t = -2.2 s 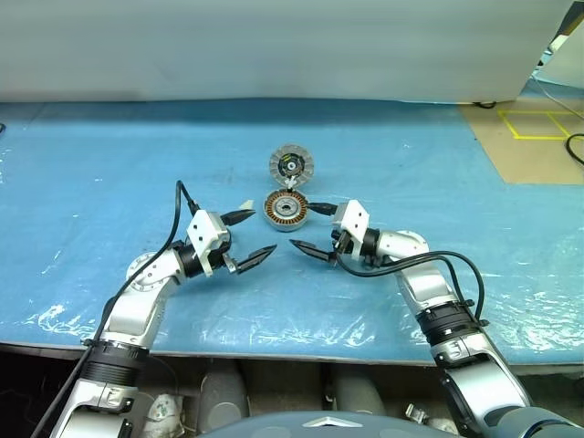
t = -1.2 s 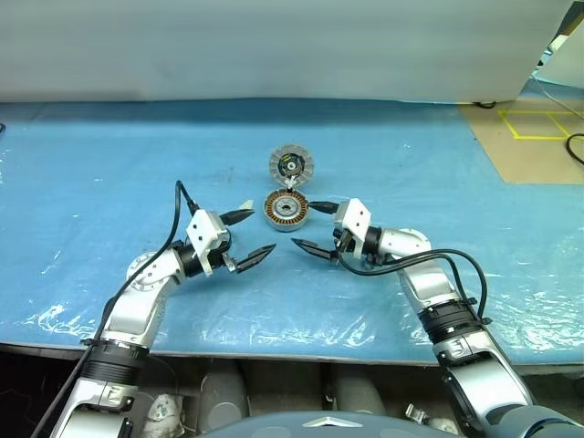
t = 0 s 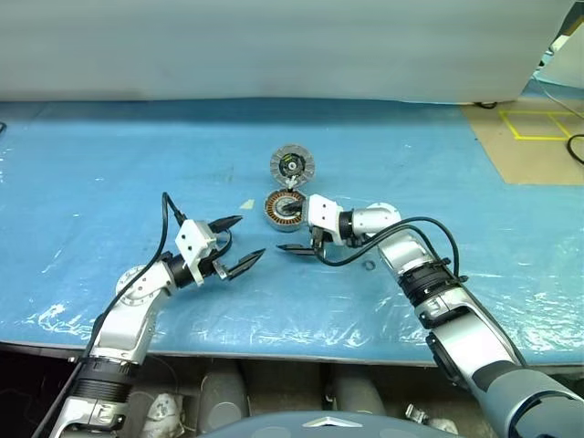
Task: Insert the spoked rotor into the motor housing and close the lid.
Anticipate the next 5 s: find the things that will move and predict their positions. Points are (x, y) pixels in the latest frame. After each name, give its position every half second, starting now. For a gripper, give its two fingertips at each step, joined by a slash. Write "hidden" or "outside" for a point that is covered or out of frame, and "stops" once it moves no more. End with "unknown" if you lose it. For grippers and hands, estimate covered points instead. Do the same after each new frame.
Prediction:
motor housing with copper coils: (286, 209) (287, 208) (288, 208) (285, 232) (286, 244) stops
round silver motor lid: (291, 165) (295, 165) (305, 166) (297, 186) (293, 196) stops
small metal ring: (368, 265) (368, 265) (368, 265) (368, 265) (368, 265) hidden (368, 265) (368, 265) (368, 265) (354, 254) (315, 239)
left gripper: (244, 216)/(266, 248) (243, 216)/(266, 247) (243, 215)/(266, 247) (244, 224)/(267, 258) (247, 237)/(270, 272) (260, 236)/(280, 272) (272, 231)/(289, 269) (278, 232)/(294, 271) (281, 235)/(296, 273) (275, 234)/(290, 271) (263, 230)/(279, 267)
right gripper: (282, 208)/(276, 246) (284, 211)/(280, 240) (282, 221)/(282, 228) (283, 247)/(284, 254) (281, 253)/(284, 274) (305, 234)/(304, 262) (344, 234)/(335, 257) (363, 250)/(352, 270) (368, 259)/(360, 275) (355, 248)/(349, 258) (319, 231)/(313, 241)

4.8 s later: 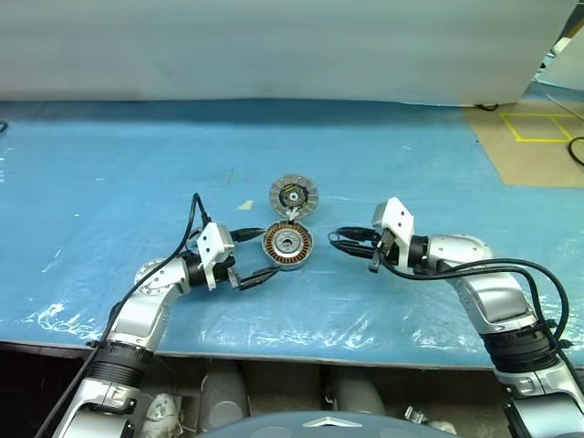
small metal ring: (334, 237) (287, 242) stops
left gripper: (266, 230)/(282, 266) (258, 231)/(275, 267) (256, 231)/(274, 266) (255, 231)/(273, 266) (255, 230)/(274, 266) (256, 230)/(274, 265) (256, 229)/(274, 265) (256, 229)/(274, 264) (250, 221)/(268, 255) (232, 206)/(250, 237) (208, 210)/(223, 238)
right gripper: (336, 231)/(329, 242) (294, 230)/(289, 241) (285, 234)/(282, 245) (285, 234)/(282, 245) (279, 224)/(275, 254) (277, 221)/(272, 243) (277, 235)/(277, 240) (277, 237)/(277, 241) (280, 236)/(280, 240) stops

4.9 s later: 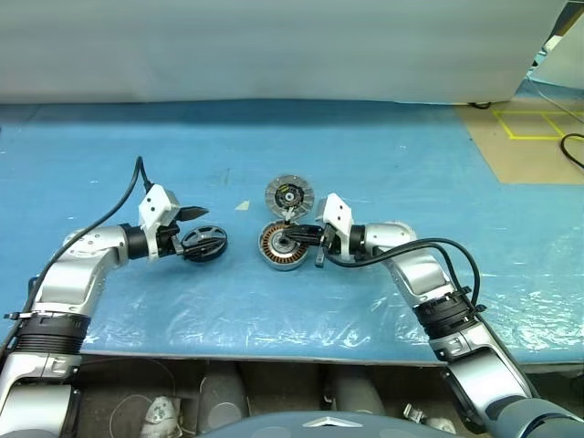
spoked rotor with black rim: (206, 244) (206, 244) (206, 244) (206, 244) (205, 247) (209, 247) (244, 224) (268, 223) (287, 228) (286, 233) (281, 237)
left gripper: (209, 211)/(224, 240) (203, 207)/(217, 232) (204, 217)/(214, 240) (204, 226)/(211, 249) (204, 232)/(208, 254) (209, 237)/(212, 253) (243, 216)/(244, 228) (268, 214)/(268, 226) (287, 219)/(287, 231) (283, 224)/(286, 237) (278, 227)/(280, 239)
right gripper: (282, 231)/(282, 235) (273, 235)/(273, 238) (268, 235)/(268, 239) (264, 235)/(264, 239) (264, 235)/(264, 239) (272, 233)/(272, 236) (304, 232)/(304, 235) (314, 238)/(314, 241) (318, 245)/(318, 248) (322, 249)/(322, 252) (322, 250)/(322, 253)

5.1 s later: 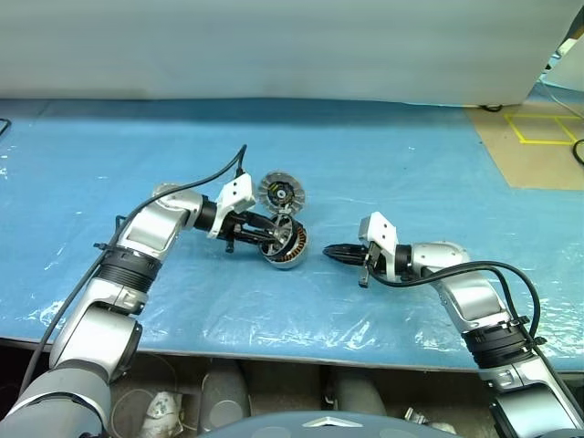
motor housing with copper coils: (284, 244) (287, 244) (290, 245) (291, 248) (292, 248) (296, 248) (296, 248) (296, 248) (295, 248) (293, 248) (290, 248)
round silver motor lid: (281, 193) (285, 194) (289, 195) (290, 198) (291, 198) (296, 198) (300, 201) (302, 238) (302, 243) (296, 244) (294, 243)
spoked rotor with black rim: (280, 237) (285, 239) (289, 241) (291, 244) (292, 244) (296, 244) (296, 244) (296, 244) hidden hidden hidden
left gripper: (276, 227)/(278, 240) (283, 226)/(284, 235) (291, 224)/(290, 230) (295, 235)/(295, 239) (282, 205)/(282, 208) (264, 157)/(264, 160) (304, 182)/(304, 185) (304, 219)/(303, 224) (296, 227)/(296, 231) (266, 237)/(267, 239) (251, 246)/(252, 249)
right gripper: (322, 250)/(322, 253) (321, 247)/(321, 250) (320, 244)/(320, 246) (319, 242)/(319, 245) (318, 242)/(318, 244) (314, 245)/(314, 248) (332, 245)/(332, 248) (345, 246)/(344, 249) (329, 223)/(326, 229) (303, 215)/(292, 238) (289, 220)/(278, 253)

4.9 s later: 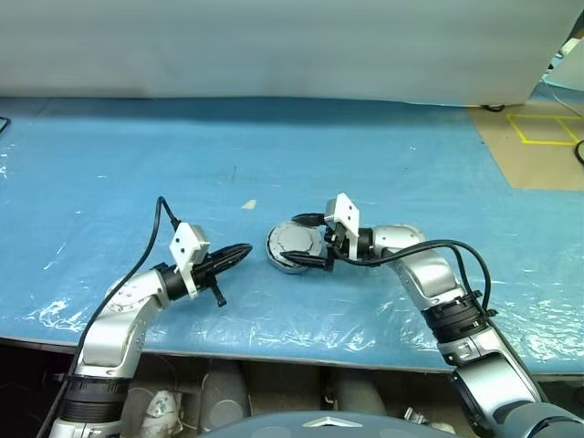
motor housing with copper coils: (291, 248) (288, 246) (285, 245) (283, 244) (282, 243) (284, 243) (284, 243) (284, 243) (284, 243) (284, 243) (279, 255)
round silver motor lid: (295, 244) (291, 242) (288, 240) (284, 238) (281, 237) (283, 238) (284, 238) (284, 238) (284, 238) (284, 238) (279, 250)
left gripper: (252, 245)/(253, 248) (248, 249)/(249, 251) (249, 250)/(249, 252) (246, 248)/(247, 251) (248, 245)/(249, 248) (263, 233)/(264, 236) (266, 238)/(267, 241) (268, 239)/(269, 242) stops
right gripper: (291, 219)/(279, 254) (284, 222)/(275, 250) (281, 220)/(271, 247) (278, 219)/(267, 245) (275, 219)/(264, 245) (276, 219)/(265, 245) (277, 219)/(266, 245) (280, 213)/(267, 244) (300, 204)/(282, 230) (294, 228)/(286, 231) (292, 237)/(286, 239)

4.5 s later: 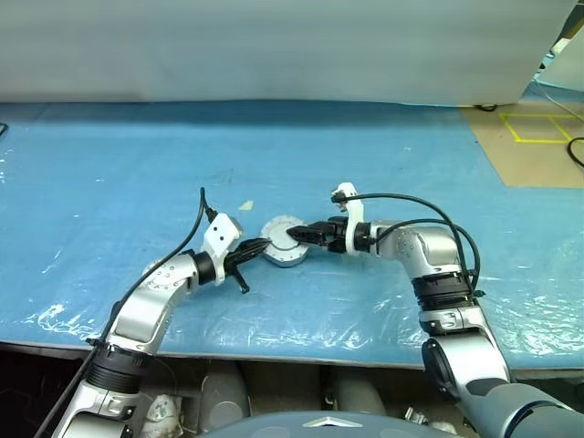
motor housing with copper coils: (284, 243) (279, 255) (274, 267) (270, 276) stops
round silver motor lid: (284, 238) (279, 250) (274, 261) (270, 270) stops
left gripper: (271, 239)/(272, 242) (272, 239)/(273, 242) (272, 239)/(273, 242) (273, 239)/(274, 242) (276, 253)/(276, 256) (278, 268)/(279, 271) (280, 279)/(280, 282) (273, 270)/(273, 273) (266, 255)/(266, 258) (268, 261)/(268, 264) (270, 266)/(270, 269)
right gripper: (294, 228)/(286, 231) (292, 237)/(286, 239) (290, 246)/(286, 248) (290, 249)/(288, 252) (301, 252)/(299, 255) (313, 255)/(309, 257) (317, 261)/(313, 264) (307, 264)/(304, 267) stops

